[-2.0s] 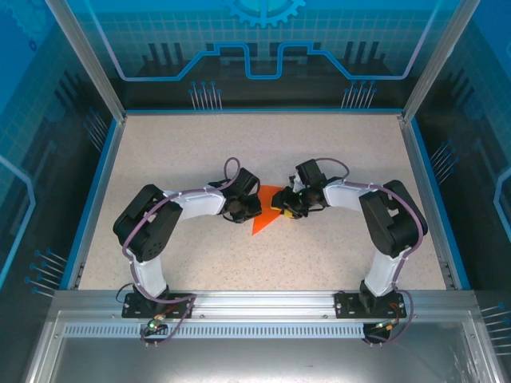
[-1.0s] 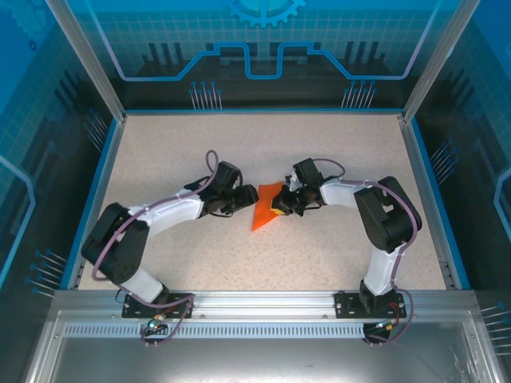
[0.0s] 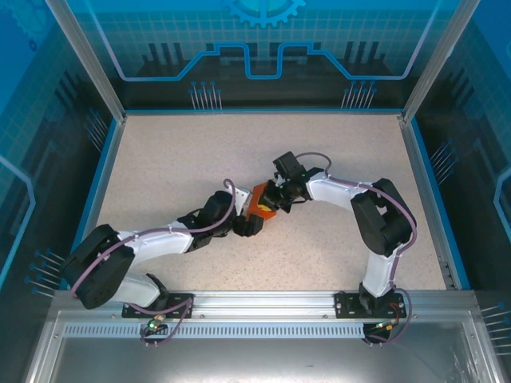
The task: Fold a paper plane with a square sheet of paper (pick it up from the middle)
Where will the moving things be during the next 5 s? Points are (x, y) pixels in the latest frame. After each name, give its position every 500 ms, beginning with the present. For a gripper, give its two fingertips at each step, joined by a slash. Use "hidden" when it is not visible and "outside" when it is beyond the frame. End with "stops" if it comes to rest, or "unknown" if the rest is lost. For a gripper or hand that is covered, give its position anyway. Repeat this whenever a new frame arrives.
orange folded paper: (262, 203) (264, 205) (265, 206) (267, 207) (267, 207) (267, 208) (267, 207) (267, 207) (267, 207) (272, 198) (283, 192)
robot's left gripper: (243, 210)/(260, 219) (245, 216)/(259, 225) (249, 217)/(258, 225) (252, 221)/(255, 223) (255, 222)/(257, 223) (254, 223)/(257, 224) (254, 222)/(258, 223) (253, 218)/(261, 220) (255, 219)/(259, 219) (259, 206)/(260, 206) (269, 201)/(270, 202)
robot's right gripper: (260, 206)/(260, 206) (264, 210)/(264, 210) (263, 210)/(264, 210) (262, 205)/(270, 212) (266, 198)/(275, 205) (266, 202)/(274, 207) (264, 203)/(272, 208) (263, 204)/(271, 209) (263, 204)/(271, 209) (279, 187)/(287, 193) (289, 186)/(299, 192)

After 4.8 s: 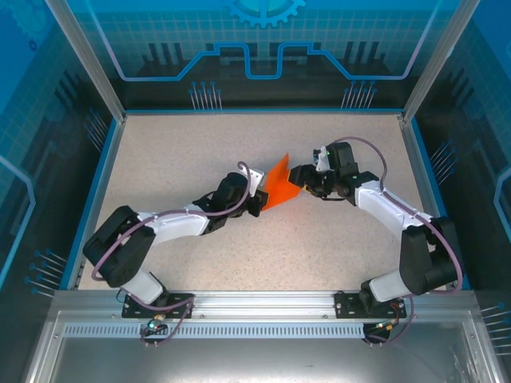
orange folded paper: (279, 185) (289, 203) (295, 212) (297, 214) (297, 214) (296, 214) (296, 213) (296, 213) (288, 205) (282, 201) (284, 207)
robot's left gripper: (265, 194)/(266, 194) (277, 210)/(278, 210) (284, 221)/(285, 221) (289, 224)/(291, 224) (288, 226)/(290, 226) (283, 225)/(289, 225) (285, 227)/(290, 226) (287, 227)/(288, 227) (276, 216)/(277, 216) (266, 208)/(267, 208) (271, 221)/(272, 221)
robot's right gripper: (289, 179)/(299, 185) (291, 196)/(301, 202) (297, 206)/(306, 213) (297, 206)/(304, 212) (295, 212)/(302, 217) (295, 212)/(303, 218) (294, 212)/(303, 218) (294, 212)/(303, 218) (292, 194)/(301, 199) (285, 199)/(295, 204) (285, 205)/(294, 210)

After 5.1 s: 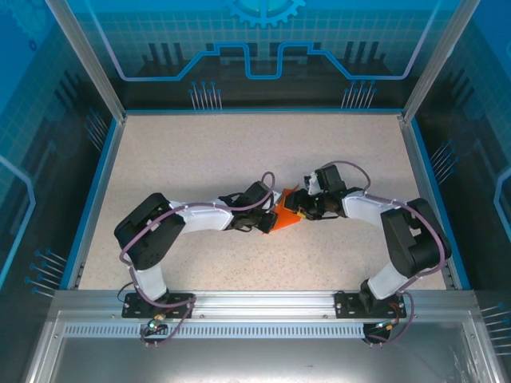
robot's left gripper: (272, 221)/(273, 221) (277, 219)/(278, 220) (276, 222)/(280, 223) (267, 214)/(275, 214) (276, 213)/(281, 212) (281, 217)/(284, 216) (282, 215)/(285, 214) (283, 217)/(283, 217) stops

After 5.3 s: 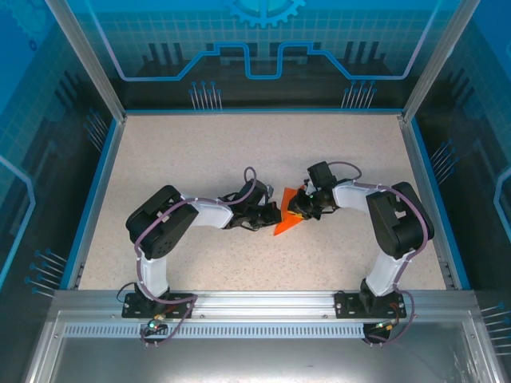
orange folded paper: (291, 209) (292, 209) (292, 210) (292, 210) (292, 210) (292, 210) (291, 210) (283, 216) (279, 220) stops
robot's left gripper: (280, 220)/(280, 220) (280, 220)/(280, 220) (280, 220)/(280, 220) (281, 221)/(281, 221) (280, 221)/(280, 221) (280, 221)/(280, 221) (280, 221)/(280, 221) (267, 222)/(267, 222) (268, 220)/(268, 220) (269, 226)/(269, 226) (268, 227)/(268, 227)
robot's right gripper: (290, 212)/(293, 214) (289, 211)/(294, 214) (291, 203)/(293, 204) (287, 212)/(287, 212) (287, 215)/(287, 215) (288, 204)/(289, 204) (287, 208)/(288, 208) (278, 216)/(279, 216) (275, 218)/(275, 218) (274, 217)/(275, 218) (275, 209)/(277, 210)

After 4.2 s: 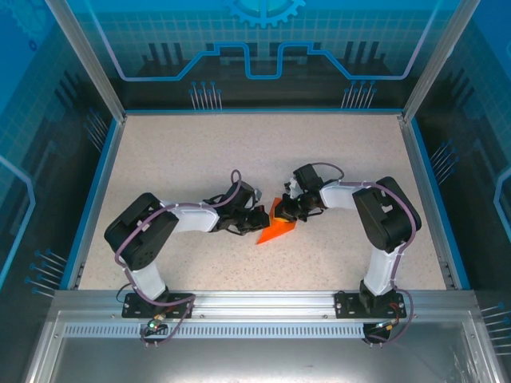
robot's left gripper: (269, 224)/(269, 224) (269, 227)/(269, 227) (267, 227)/(267, 227) (266, 227)/(266, 227) (265, 228)/(265, 228) (264, 228)/(264, 228) (263, 228)/(263, 228) (262, 228)/(262, 228) (262, 228)/(262, 228) (260, 227)/(260, 227) (256, 224)/(256, 224)
robot's right gripper: (275, 218)/(275, 218) (273, 212)/(276, 213) (275, 210)/(278, 211) (272, 216)/(274, 217) (280, 215)/(281, 215) (297, 196)/(299, 196) (273, 219)/(273, 219) (276, 219)/(276, 219) (291, 208)/(291, 208) (301, 196)/(301, 196) (276, 214)/(276, 214)

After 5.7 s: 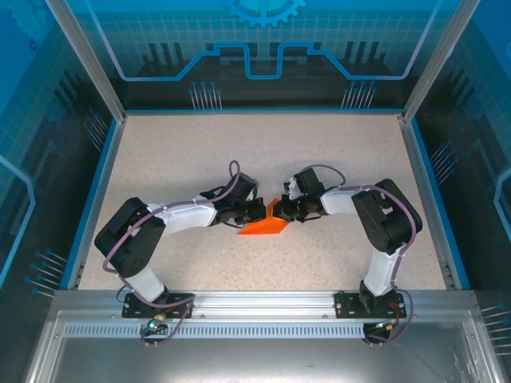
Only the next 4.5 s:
robot's left gripper: (264, 215)/(264, 215) (258, 226)/(258, 226) (253, 224)/(253, 224) (251, 226)/(251, 226) (250, 226)/(250, 226) (250, 226)/(250, 226) (248, 225)/(248, 225) (244, 228)/(244, 228) (239, 230)/(239, 230) (239, 228)/(239, 228)

